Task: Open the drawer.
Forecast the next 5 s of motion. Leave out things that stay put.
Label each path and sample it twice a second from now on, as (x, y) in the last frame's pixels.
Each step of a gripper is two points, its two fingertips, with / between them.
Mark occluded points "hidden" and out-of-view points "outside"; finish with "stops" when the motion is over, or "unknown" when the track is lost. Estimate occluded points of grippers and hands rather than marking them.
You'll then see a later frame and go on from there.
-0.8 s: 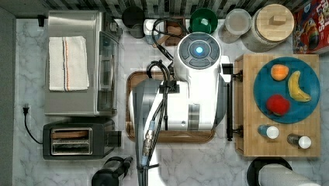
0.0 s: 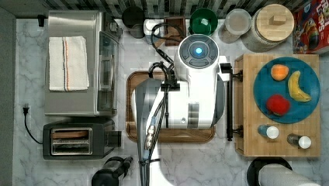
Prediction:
gripper: (199, 94)/(178, 78) (205, 94)/(181, 89) (233, 103)/(209, 102) (257, 108)/(232, 105) (252, 96)/(228, 94) (241, 95)/(218, 94) (237, 99)/(215, 98) (237, 104)/(216, 103) (235, 107)/(214, 103) (235, 106)/(215, 100) (231, 102)/(210, 97)

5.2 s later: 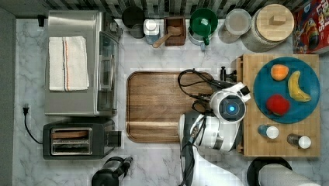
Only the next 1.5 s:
wooden drawer with black handle: (265, 104) (241, 104) (226, 104) (220, 104)
bag of chips: hidden (243, 91) (227, 90) (221, 90)
cream wrapped snack bar: hidden (239, 120) (225, 119) (218, 119)
gripper: (226, 101)/(205, 97) (201, 97)/(181, 93) (180, 96)/(160, 94) (180, 97)/(160, 92)

